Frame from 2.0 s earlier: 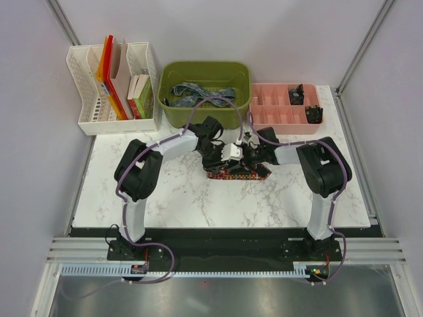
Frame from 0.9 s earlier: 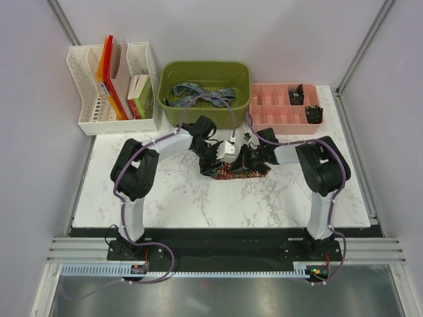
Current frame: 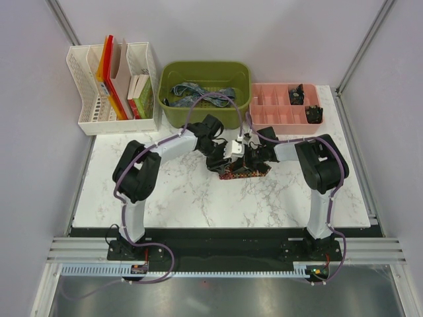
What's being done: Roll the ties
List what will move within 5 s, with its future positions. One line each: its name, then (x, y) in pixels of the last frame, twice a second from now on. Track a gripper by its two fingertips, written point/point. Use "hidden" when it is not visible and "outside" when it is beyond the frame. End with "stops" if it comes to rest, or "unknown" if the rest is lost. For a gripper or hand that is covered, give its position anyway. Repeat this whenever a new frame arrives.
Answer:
robot's left gripper: (225, 166)/(225, 174) (227, 167)/(228, 174) (226, 168)/(226, 174) (229, 168)/(229, 174) (230, 168)/(230, 174) (230, 168)/(230, 175) (228, 164)/(228, 178) (229, 164)/(229, 181) (226, 159)/(226, 178) (230, 160)/(229, 178) (231, 158)/(230, 177)
robot's right gripper: (230, 173)/(230, 173) (230, 173)/(231, 173) (234, 169)/(238, 172) (236, 164)/(243, 168) (238, 164)/(244, 170) (240, 167)/(241, 168) (245, 171)/(245, 171) (243, 172)/(243, 172) (240, 173)/(240, 173) stops

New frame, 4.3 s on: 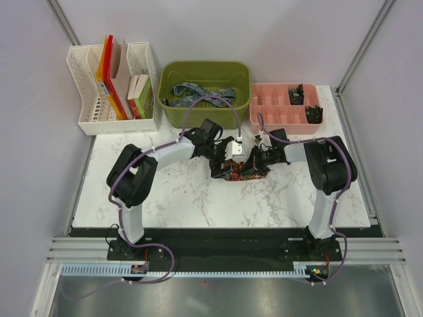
robot's left gripper: (229, 159)/(229, 177) (231, 158)/(231, 176) (232, 161)/(230, 179) (232, 170)/(230, 180) (231, 172)/(228, 182) (224, 163)/(222, 182) (226, 164)/(225, 180) (235, 164)/(235, 176) (236, 170)/(236, 179) stops

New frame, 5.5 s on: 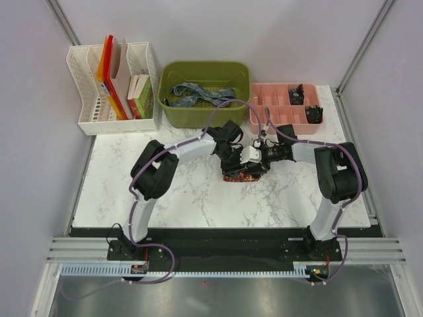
red patterned tie: (242, 174) (242, 174) (242, 172) (241, 171) (242, 171) (243, 172) (236, 178) stops
robot's left gripper: (236, 171)/(236, 179) (236, 171)/(236, 179) (236, 168)/(236, 181) (232, 161)/(232, 179) (238, 165)/(238, 177) (243, 167)/(243, 176) (235, 173)/(236, 182) (232, 177)/(233, 186) stops
robot's right gripper: (239, 167)/(245, 172) (240, 171)/(240, 171) (242, 173)/(242, 173) (245, 174)/(245, 174) (242, 174)/(242, 174) (242, 174)/(242, 174) (236, 180)/(236, 180) (241, 176)/(244, 179) (238, 172)/(244, 177) (238, 176)/(238, 176) (240, 177)/(240, 177)

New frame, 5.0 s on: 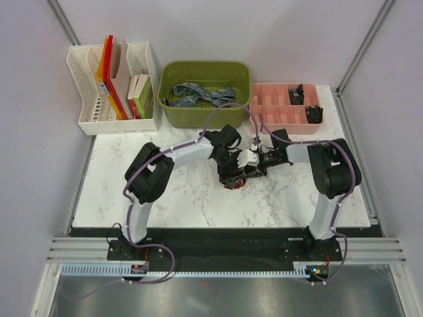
robot's left gripper: (231, 174)/(232, 186) (233, 170)/(234, 185) (236, 168)/(237, 184) (236, 175)/(236, 181) (234, 175)/(235, 181) (234, 175)/(235, 181) (231, 176)/(232, 182) (231, 175)/(232, 181) (231, 175)/(232, 181) (231, 175)/(231, 182) (229, 164)/(231, 180)
robot's right gripper: (240, 177)/(240, 177) (242, 177)/(242, 177) (245, 177)/(245, 177) (245, 176)/(247, 177) (242, 169)/(251, 176) (238, 167)/(249, 175) (234, 170)/(242, 174) (233, 168)/(243, 175) (233, 173)/(240, 177) (236, 176)/(236, 176) (236, 174)/(237, 175)

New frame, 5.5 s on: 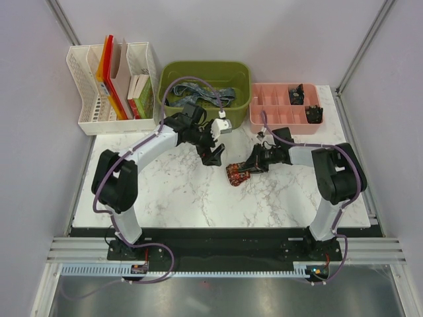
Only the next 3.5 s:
red patterned tie: (238, 174) (251, 151) (270, 116) (302, 91) (300, 106) (300, 113) stops
robot's left gripper: (216, 148)/(221, 164) (215, 151)/(221, 167) (213, 150)/(220, 165) (210, 150)/(218, 164) (208, 153)/(217, 166) (207, 157)/(215, 169) stops
robot's right gripper: (241, 171)/(241, 172) (247, 162)/(248, 162) (268, 117)/(268, 117) (307, 92)/(308, 92) (303, 105)/(304, 105) (301, 109)/(302, 109) (296, 115)/(302, 115) (292, 104)/(305, 103)

